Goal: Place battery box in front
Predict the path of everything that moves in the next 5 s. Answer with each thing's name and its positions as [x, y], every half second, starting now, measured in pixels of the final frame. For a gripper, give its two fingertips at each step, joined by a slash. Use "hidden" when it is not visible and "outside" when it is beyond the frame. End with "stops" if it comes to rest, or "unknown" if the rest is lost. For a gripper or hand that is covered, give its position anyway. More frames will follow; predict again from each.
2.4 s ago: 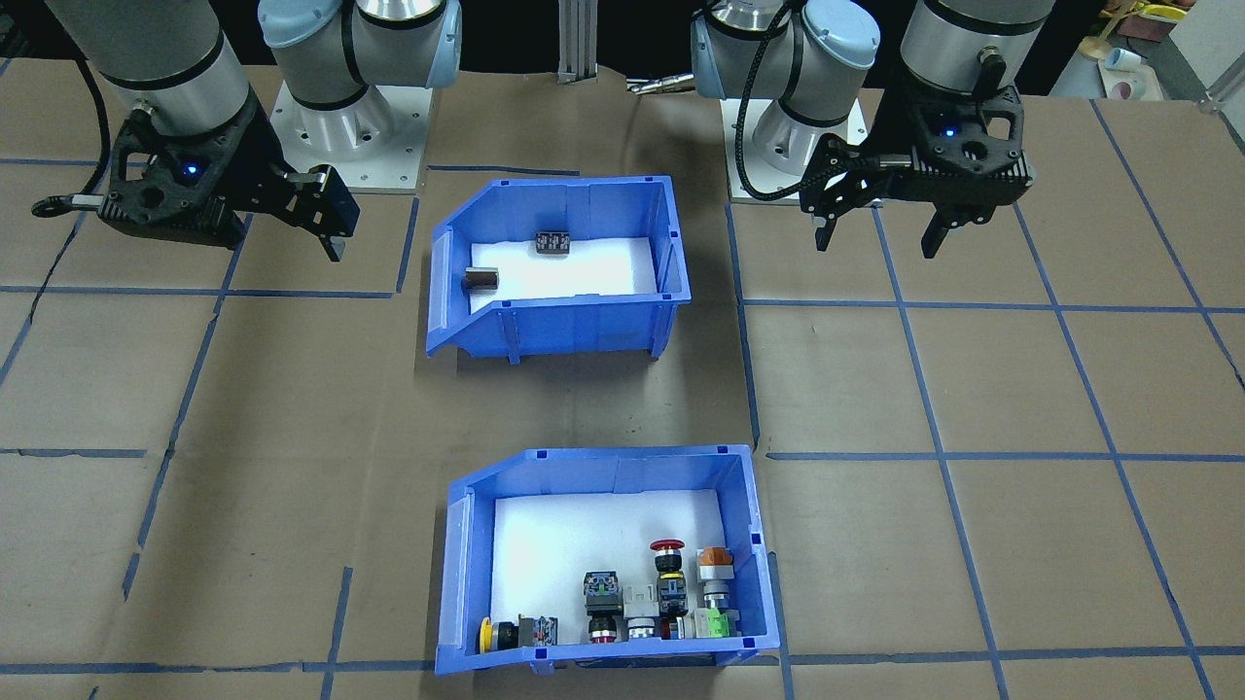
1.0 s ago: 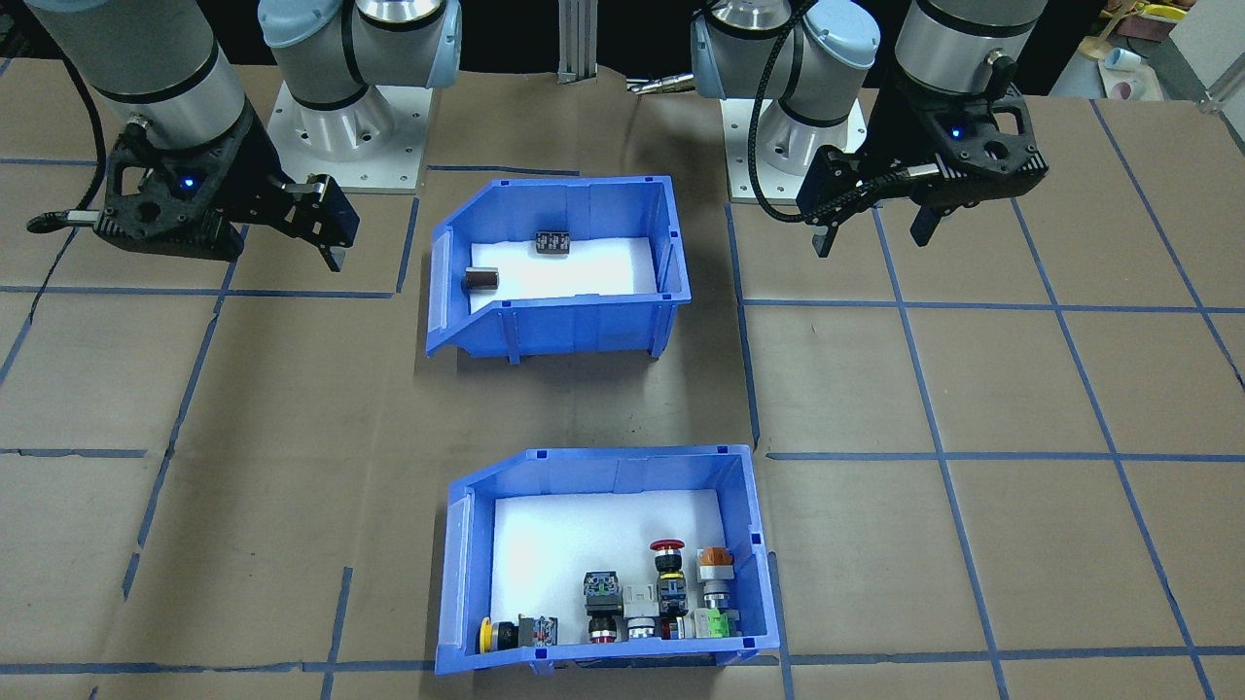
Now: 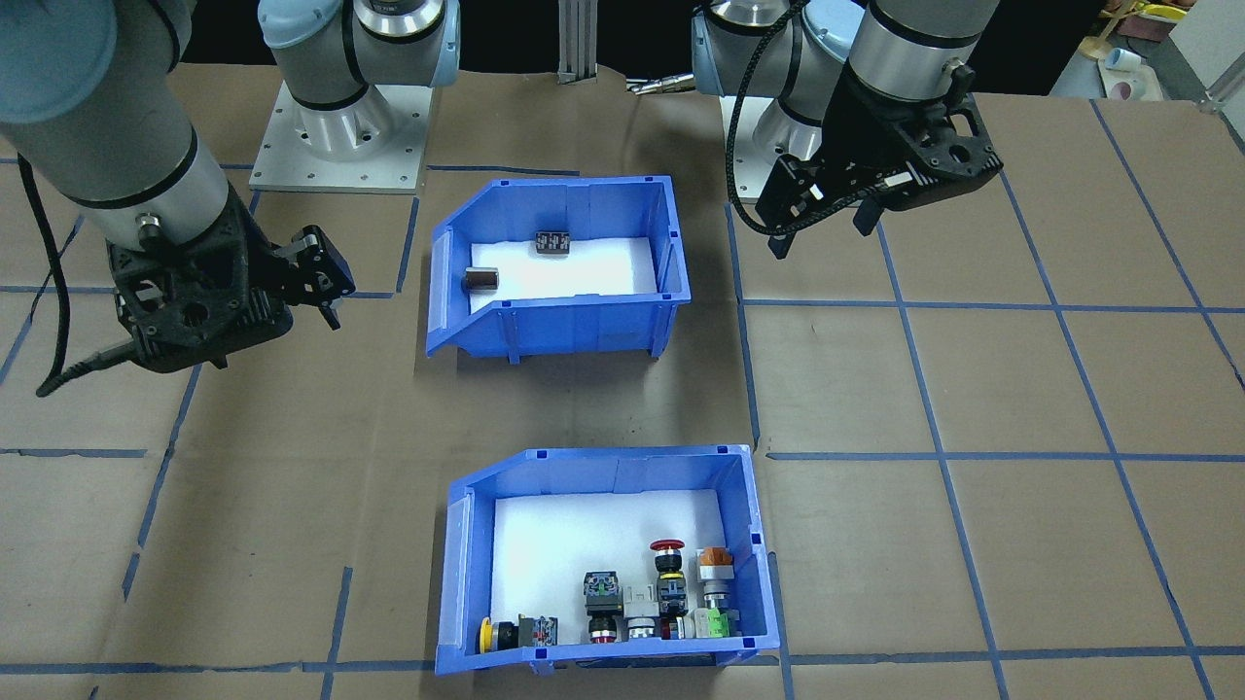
blue bin with black batteries: [558, 268] [558, 268] [558, 268] [558, 268] [558, 268] [558, 269] [558, 272] [558, 274] [575, 286] [593, 299] [611, 312]
blue bin with push buttons: [607, 558] [607, 558] [607, 558] [607, 558] [607, 558] [608, 561] [609, 566] [611, 571] [476, 565] [329, 558] [182, 552]
robot's left gripper: [856, 232]/[778, 253] [761, 200]/[697, 233] [686, 166]/[650, 209] [625, 145]/[615, 193] [603, 152]/[607, 198] [598, 164]/[605, 210] [594, 181]/[600, 227] [589, 216]/[591, 226] [574, 213]/[574, 213] [573, 211]/[573, 211] [623, 237]/[623, 237]
robot's right gripper: [332, 323]/[228, 359] [389, 343]/[316, 418] [479, 359]/[444, 444] [579, 378]/[565, 461] [645, 388]/[645, 465] [642, 417]/[642, 478] [639, 466]/[640, 482] [636, 480]/[636, 485] [594, 496]/[594, 502] [427, 491]/[427, 498] [230, 456]/[228, 463]

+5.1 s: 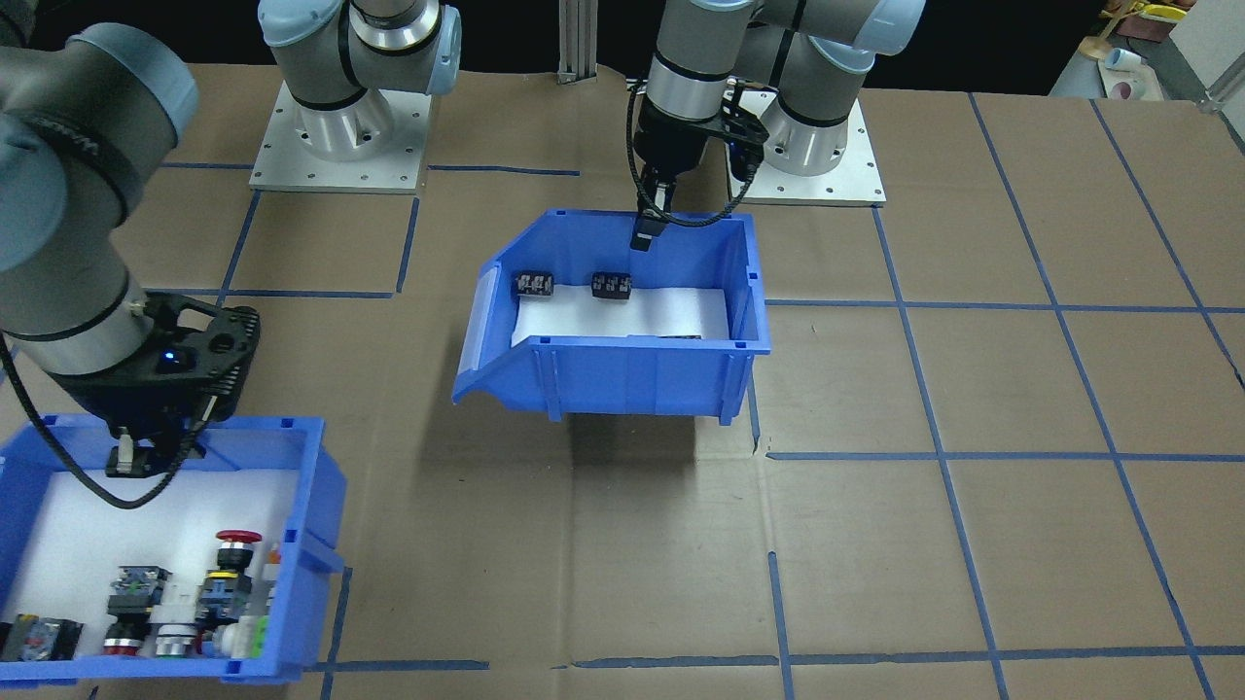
blue bin with black batteries: [615, 315] [606, 401] [597, 487] [583, 559] [548, 566] [521, 572] [528, 572] [534, 573] stops
blue bin with push buttons: [154, 550] [162, 493] [170, 435] [181, 382] [201, 353] [230, 326] [294, 314] [357, 302] [413, 296] [452, 301] [491, 307]
robot's left gripper: [640, 248]/[640, 248] [706, 318]/[706, 318] [685, 411]/[685, 411] [584, 485]/[584, 485] [548, 480]/[548, 481] [548, 485]/[548, 486] [554, 453]/[553, 514] [588, 439]/[590, 514] [670, 377]/[652, 452] [783, 321]/[711, 360] [866, 298]/[771, 293]
robot's right gripper: [200, 447]/[197, 454] [148, 377]/[145, 384] [190, 319]/[189, 325] [204, 304]/[203, 309] [216, 289]/[216, 295] [255, 250]/[253, 255] [320, 231]/[319, 235] [394, 222]/[393, 226] [467, 235]/[467, 239] [513, 245]/[513, 249] [533, 236]/[532, 256]

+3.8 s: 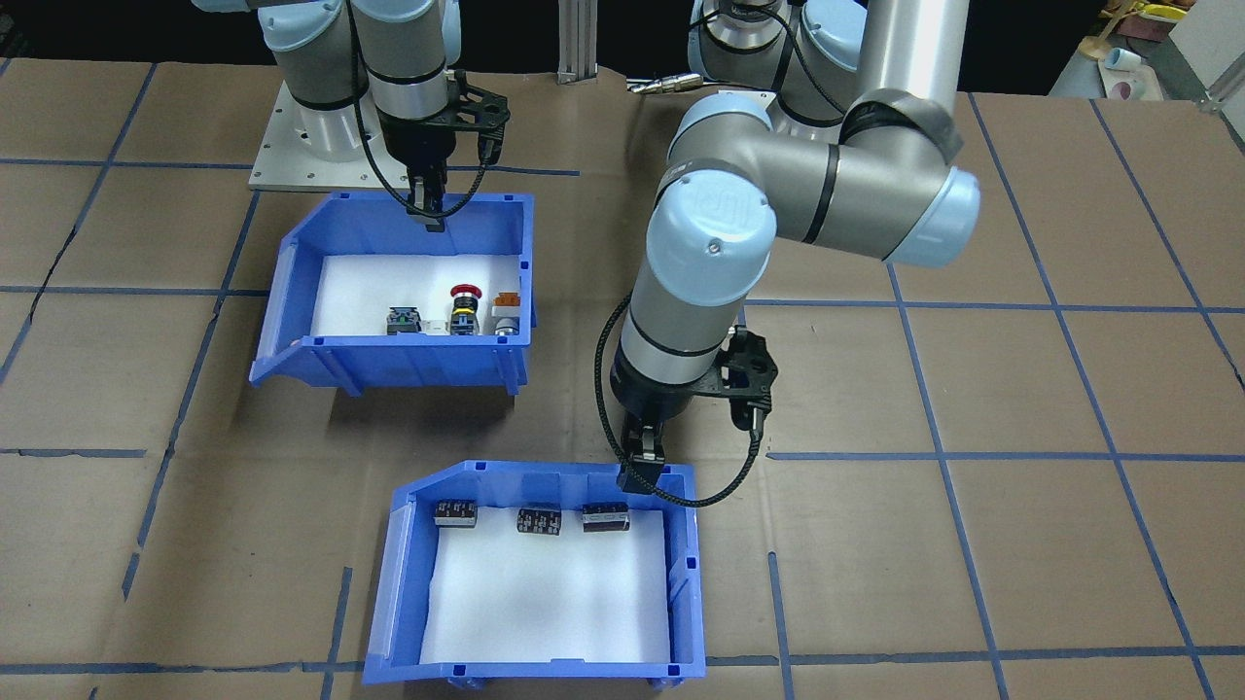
blue bin with push buttons: [399, 294] [438, 299] [477, 305] [510, 309] stops
robot's left gripper: [632, 404]/[627, 481] [746, 337]/[693, 394] [840, 307]/[748, 313] [885, 280]/[790, 270] [880, 274]/[787, 263] [876, 260]/[782, 247] [886, 254]/[793, 246] stops
robot's right gripper: [441, 227]/[440, 232] [502, 243]/[501, 247] [527, 244]/[527, 250] [538, 218]/[536, 265] [538, 223]/[533, 272] [499, 226]/[478, 283] [452, 226]/[417, 285] [376, 247]/[302, 298] [317, 279]/[209, 292] [325, 321]/[223, 317] [334, 309]/[238, 300]

